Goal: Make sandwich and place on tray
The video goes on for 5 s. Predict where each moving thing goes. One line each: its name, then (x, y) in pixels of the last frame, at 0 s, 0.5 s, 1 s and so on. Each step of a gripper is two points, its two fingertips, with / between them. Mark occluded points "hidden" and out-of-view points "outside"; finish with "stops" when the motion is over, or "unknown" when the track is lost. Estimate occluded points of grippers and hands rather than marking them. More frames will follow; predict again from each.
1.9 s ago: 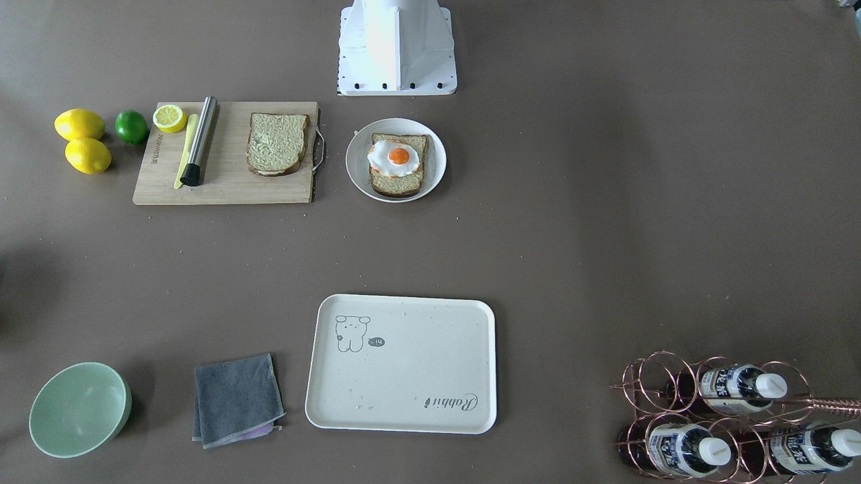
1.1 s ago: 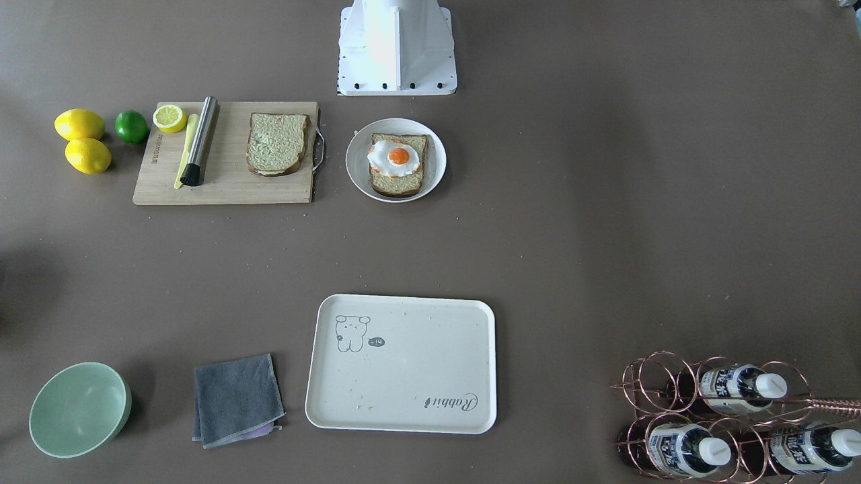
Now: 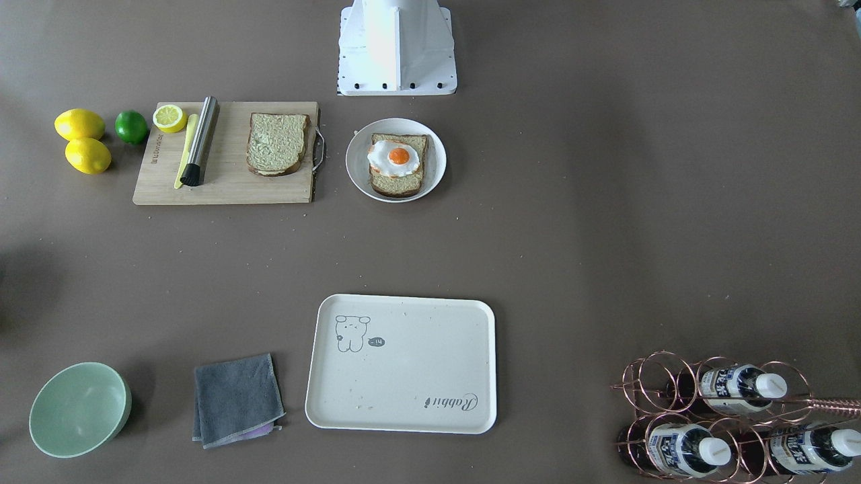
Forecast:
robot's left gripper: outside outside outside outside outside outside outside outside outside/(813, 179) (815, 187)/(766, 179) (763, 197)/(716, 191)
robot's right gripper: outside outside outside outside outside outside outside outside (43, 193)/outside (149, 175)/(98, 192) (238, 149)/(191, 162)

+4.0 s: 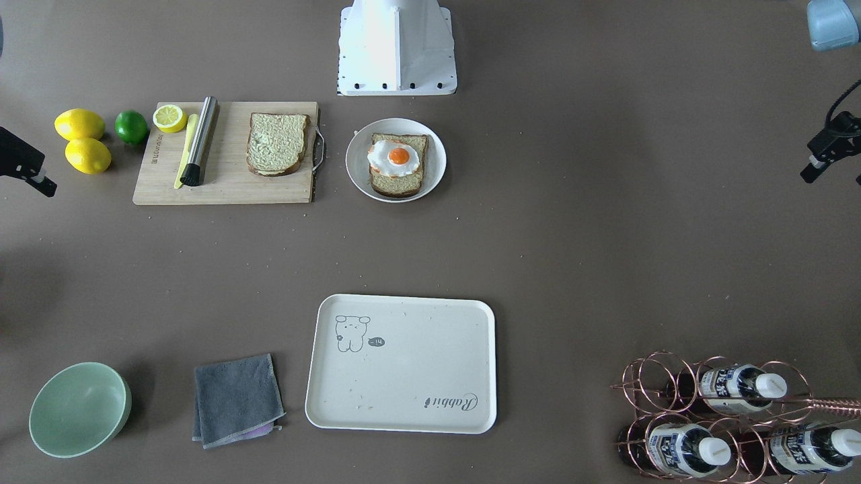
plain bread slice: (277, 144) (277, 144) (277, 144) (277, 144) (277, 144) (277, 144) (277, 144) (287, 140) (300, 135) (342, 136) (381, 140)
robot's left gripper: (860, 184)/(809, 179) (812, 188)/(763, 179) (759, 197)/(713, 191) (736, 200)/(691, 194) stops
robot's right gripper: (52, 192)/outside (157, 173)/(106, 190) (242, 147)/(196, 161) (280, 133)/(237, 144) (277, 128)/(236, 139) (275, 137)/(237, 147) (264, 145)/(247, 149) (253, 147)/(249, 148) (264, 137)/(262, 138) (322, 138)/(320, 139) (364, 141)/(362, 142)

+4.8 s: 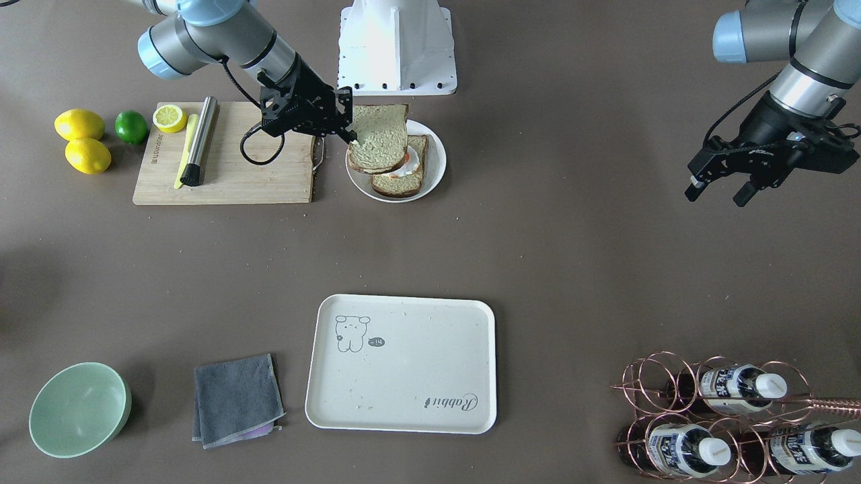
plain bread slice: (378, 138) (385, 143) (392, 148) stops
robot's left gripper: (736, 204)/(691, 198) (736, 205)/(691, 200) (736, 208)/(691, 204) (734, 212)/(688, 207) (721, 212)/(677, 206) (649, 198)/(608, 193) (579, 182)/(540, 177) (521, 163)/(484, 156) (476, 161)/(451, 156) (461, 165)/(439, 161) (447, 162)/(431, 158)
robot's right gripper: (354, 141)/(352, 142) (371, 148)/(369, 149) (377, 156)/(374, 157) (385, 154)/(354, 167) (343, 170)/(301, 185) (248, 186)/(205, 198) (189, 192)/(147, 202) (168, 196)/(126, 204) (156, 199)/(114, 206) stops

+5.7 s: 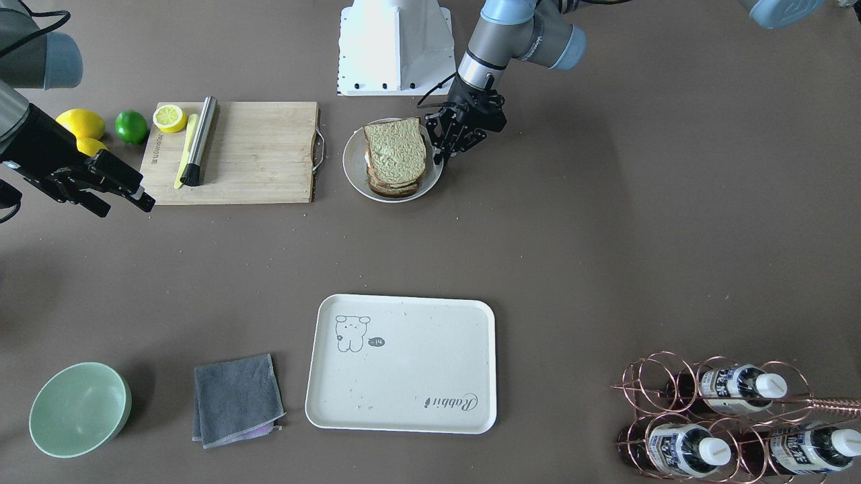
plain bread slice: (394, 152) (398, 162) (400, 180) (391, 244) (392, 289) (400, 320) (409, 351) (413, 360) stops
round white plate: (393, 160) (395, 169) (396, 187) (387, 252) (389, 298) (398, 330) (407, 362) (411, 370) stops
dark-crusted bread slice: (396, 164) (398, 174) (400, 192) (393, 256) (395, 300) (404, 331) (413, 362) (416, 370) stops
fried egg: (390, 157) (393, 167) (394, 185) (385, 250) (386, 295) (395, 327) (404, 358) (408, 366) stops
robot's left gripper: (445, 166)/(434, 164) (439, 167)/(437, 167) (452, 185)/(451, 185) (442, 227)/(441, 227) (440, 300)/(439, 301) (452, 331)/(451, 332) (459, 338)/(458, 339) (471, 342)/(463, 347) (503, 338)/(471, 355) (537, 292)/(503, 306) (604, 224)/(562, 232)
robot's right gripper: (151, 208)/(109, 212) (150, 207)/(108, 212) (151, 207)/(109, 212) (151, 207)/(109, 212) (151, 208)/(109, 212) (151, 207)/(109, 211) (153, 207)/(111, 211) (155, 207)/(114, 212) (160, 206)/(118, 212) (139, 211)/(97, 215) (34, 225)/outside

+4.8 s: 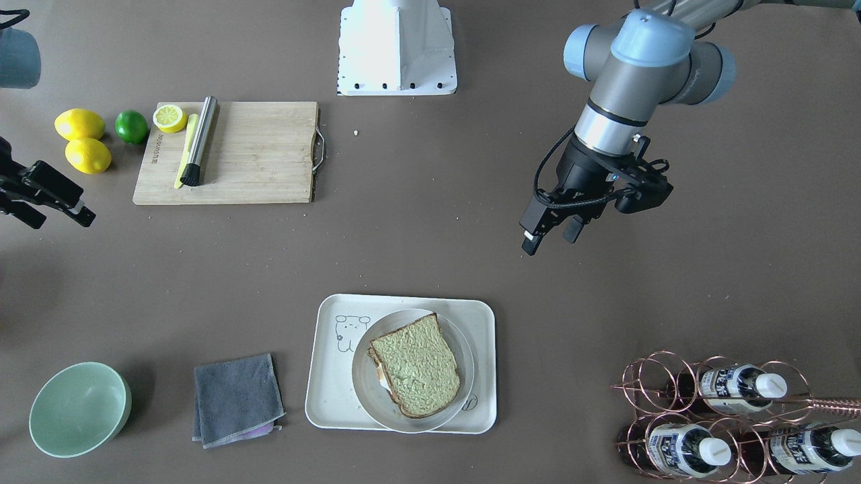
robot's left gripper: (569, 242)/(531, 252) (694, 217)/(645, 223) outside/(857, 199) outside outside outside stops
robot's right gripper: (89, 222)/(42, 224) outside outside outside outside outside outside stops

